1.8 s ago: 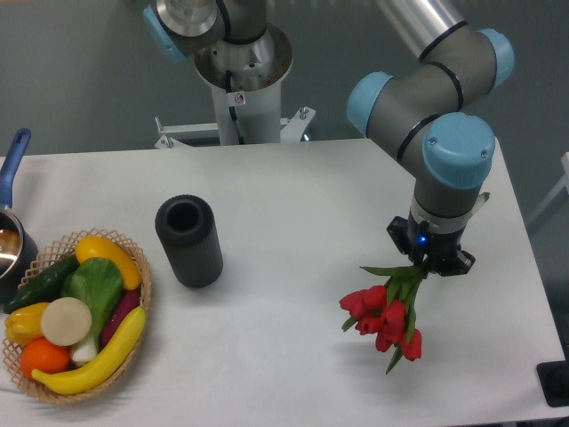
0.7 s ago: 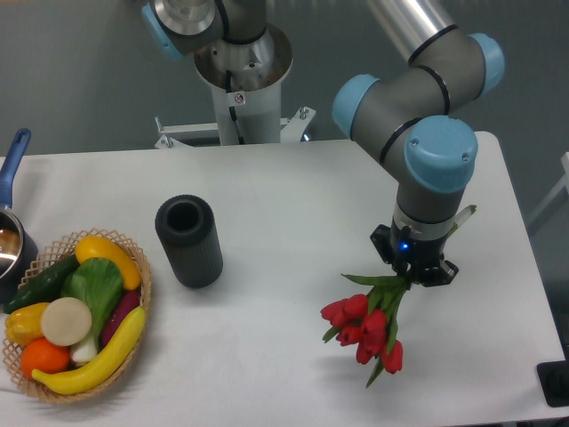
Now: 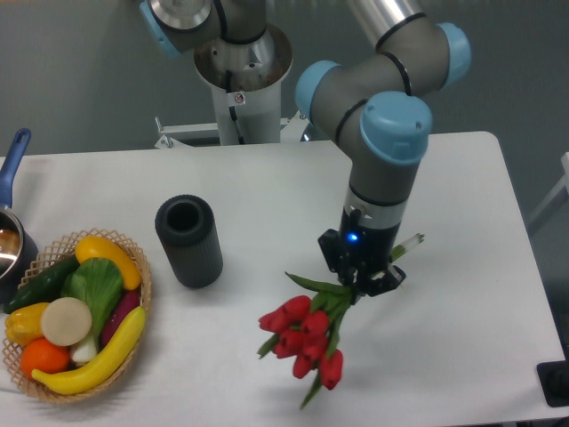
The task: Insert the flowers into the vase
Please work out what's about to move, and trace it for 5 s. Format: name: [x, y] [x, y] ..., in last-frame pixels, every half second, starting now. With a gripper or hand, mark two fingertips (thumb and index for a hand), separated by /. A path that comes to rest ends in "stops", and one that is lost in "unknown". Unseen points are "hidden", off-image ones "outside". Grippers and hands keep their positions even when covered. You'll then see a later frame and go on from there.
red tulip bouquet: [317, 326] [266, 290] [216, 253] [182, 212] [166, 167] [145, 138] [133, 132] [126, 135] [124, 142] [127, 152] [131, 163]
gripper: [356, 299]/[352, 296] [307, 297]/[305, 295] [244, 275]/[242, 274] [219, 225]/[217, 223] [194, 197]/[192, 195] [171, 171]/[169, 169] [160, 167]/[157, 163] [149, 170]/[145, 165] [147, 175]/[143, 169] [149, 181]/[144, 175] [154, 193]/[148, 185]

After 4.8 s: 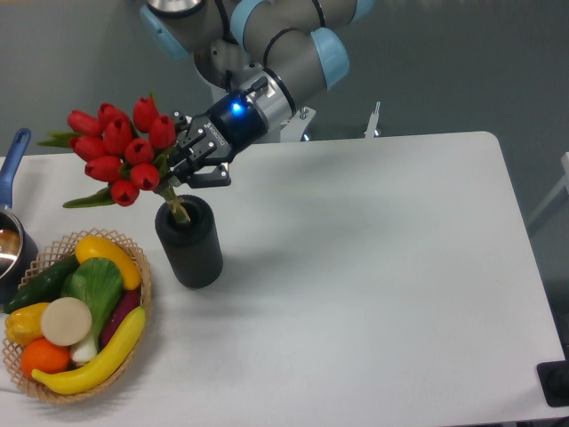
red tulip bouquet: [130, 158] [133, 168] [137, 178] [141, 184] [144, 189] [155, 195] [168, 198] [173, 196] [187, 198] stops
gripper: [152, 189]/[147, 181] [155, 198]/[150, 191] [158, 204]/[152, 197] [161, 210]/[154, 201] [165, 217]/[154, 201] [169, 218]/[158, 202] [183, 223]/[163, 196] [196, 224]/[171, 191] [213, 222]/[181, 184] [224, 218]/[190, 182] [243, 208]/[205, 174]

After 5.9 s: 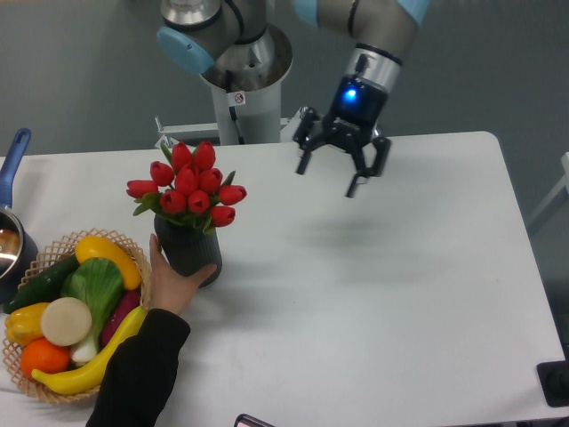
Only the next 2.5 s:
red tulip bouquet: [188, 194] [213, 216] [246, 286] [250, 278] stops
dark ribbed cylindrical vase: [189, 241] [207, 270] [231, 324] stops
human hand: [215, 266]/[154, 235] [226, 288]/[173, 258] [250, 350]/[199, 309] [232, 383]/[200, 344] outside outside
gripper: [345, 196]/[299, 174] [406, 205]/[357, 185] [453, 226]/[406, 205] [474, 244]/[429, 219] [482, 255]/[437, 226] unknown

